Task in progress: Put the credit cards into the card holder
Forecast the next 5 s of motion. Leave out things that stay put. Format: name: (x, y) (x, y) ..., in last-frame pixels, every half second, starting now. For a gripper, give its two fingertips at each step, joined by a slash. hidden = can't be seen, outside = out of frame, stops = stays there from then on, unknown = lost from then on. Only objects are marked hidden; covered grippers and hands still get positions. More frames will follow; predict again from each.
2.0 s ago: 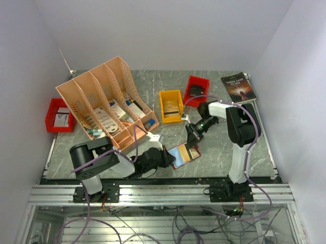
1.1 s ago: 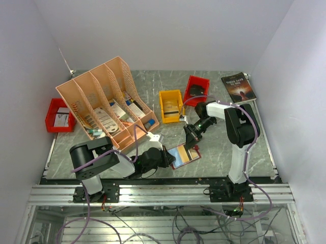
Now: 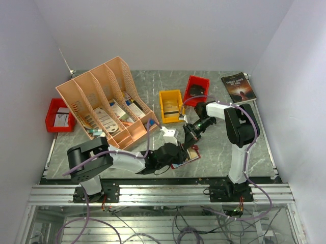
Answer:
gold credit card: (184, 153) hidden hidden hidden hidden (179, 149) hidden (176, 150) (177, 150) (178, 151) (179, 151)
robot's left gripper: (186, 155)/(188, 155) (190, 154)/(196, 153) (190, 153)/(199, 152) (186, 154)/(196, 152) (182, 153)/(192, 151) (185, 154)/(194, 154) (181, 152)/(184, 153) (168, 150)/(168, 150) (169, 153)/(169, 153) (169, 152)/(170, 152) (166, 154)/(167, 154)

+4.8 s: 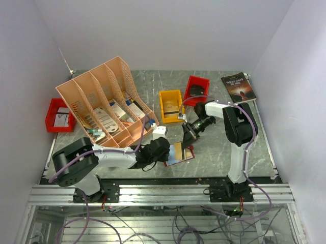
robot's left gripper: (167, 153)/(168, 153) (165, 155)/(168, 155) (166, 155)/(168, 155) (166, 155)/(168, 155) (166, 155)/(168, 155) (166, 155)/(168, 155) (169, 151)/(171, 151) (192, 154)/(192, 154) (187, 153)/(187, 153) (183, 152)/(184, 152) (180, 151)/(182, 151)

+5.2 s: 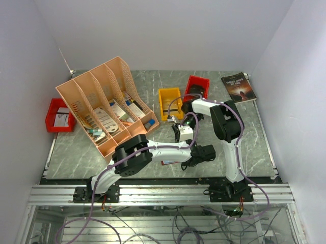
robot's left gripper: (178, 152)/(181, 151) (177, 151)/(180, 151) (171, 150)/(176, 149) (172, 146)/(176, 146) (159, 148)/(168, 149) (154, 152)/(155, 152) (157, 155)/(157, 155) (157, 155)/(157, 155) (158, 152)/(158, 152) (158, 152)/(158, 152) (159, 152)/(161, 152)
robot's right gripper: (176, 149)/(178, 149) (175, 148)/(177, 149) (177, 144)/(179, 144) (178, 142)/(180, 141) (182, 137)/(183, 135) (176, 151)/(176, 150) (172, 152)/(172, 151) stops

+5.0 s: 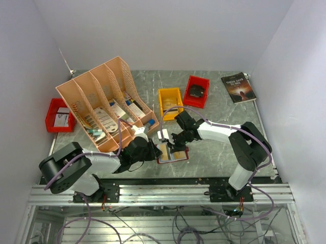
gold credit card: (165, 152) (165, 152) (165, 152) (166, 151) (173, 151) (179, 150) stops
silver credit card: (63, 114) (63, 114) (63, 114) (63, 114) (63, 114) (63, 114) (64, 115) (65, 115) (66, 116) (68, 117) (69, 117)
robot's left gripper: (159, 152)/(161, 152) (158, 152)/(161, 152) (159, 153)/(162, 152) (163, 152)/(165, 152) (165, 151)/(167, 151) (168, 151)/(171, 150) (171, 150)/(178, 150) (175, 151)/(180, 150) (146, 130)/(154, 130) (94, 121)/(96, 120) (63, 115)/(63, 115)
robot's right gripper: (170, 153)/(170, 152) (170, 153)/(170, 152) (170, 153)/(170, 152) (171, 153)/(170, 151) (175, 146)/(175, 143) (177, 140)/(178, 137) (177, 140)/(178, 136) (180, 136)/(181, 134) (180, 136)/(180, 133) (181, 133)/(181, 131) (181, 133)/(182, 130)

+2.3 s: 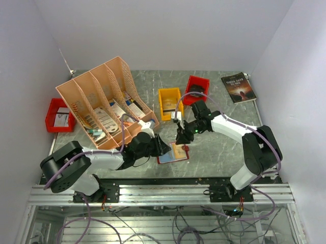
silver credit card: (63, 114) (64, 115) (65, 115) (66, 116) (67, 117) (68, 117) (70, 118) (71, 119) (72, 119) (73, 120) (74, 121)
peach desk organizer: (108, 107) (109, 107) (110, 107) (111, 107) (112, 107) (113, 107) (114, 107) (115, 107) (116, 107) stops
red bin with silver cards: (61, 115) (62, 116) (63, 116) (64, 116) (65, 117) (66, 117) (67, 117) (68, 117) (69, 118) stops
robot's left gripper: (168, 149)/(170, 149) (170, 150)/(177, 150) (173, 151)/(180, 151) (166, 140)/(172, 140) (103, 121)/(110, 119) (83, 114)/(83, 114) (50, 120)/(50, 120) (59, 126)/(59, 126) (67, 123)/(67, 123) (76, 122)/(76, 122) (87, 122)/(88, 122)
robot's right gripper: (176, 143)/(176, 140) (177, 140)/(178, 136) (179, 137)/(180, 134) (179, 135)/(179, 133) (180, 133)/(180, 130) (181, 133)/(181, 131) (181, 134)/(182, 131) (182, 135)/(182, 132) (181, 137)/(182, 134) stops

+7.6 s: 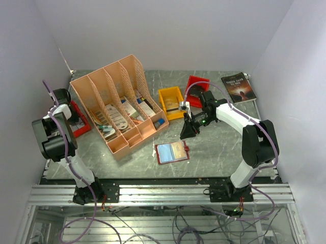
silver credit card: (75, 122) (75, 122) (74, 122) (73, 121) (71, 119) (67, 115) (78, 103) (110, 95) (148, 113) (167, 129) (168, 137)
robot's left gripper: (71, 124)/(74, 123) (68, 122)/(68, 122) (67, 126)/(68, 126) (67, 129)/(67, 129) (63, 123)/(63, 123) (61, 111)/(61, 111) (66, 103)/(66, 103) (109, 91)/(109, 91) (146, 113)/(146, 113) (164, 129)/(164, 129) (164, 138)/(164, 138)
robot's right gripper: (180, 138)/(180, 136) (180, 138)/(180, 136) (180, 138)/(180, 136) (180, 138)/(180, 136) (180, 138)/(180, 136) (180, 138)/(180, 135) (180, 138)/(180, 135) (185, 128)/(184, 125) (191, 116)/(191, 110) (192, 126)/(191, 116) (190, 140)/(187, 129)

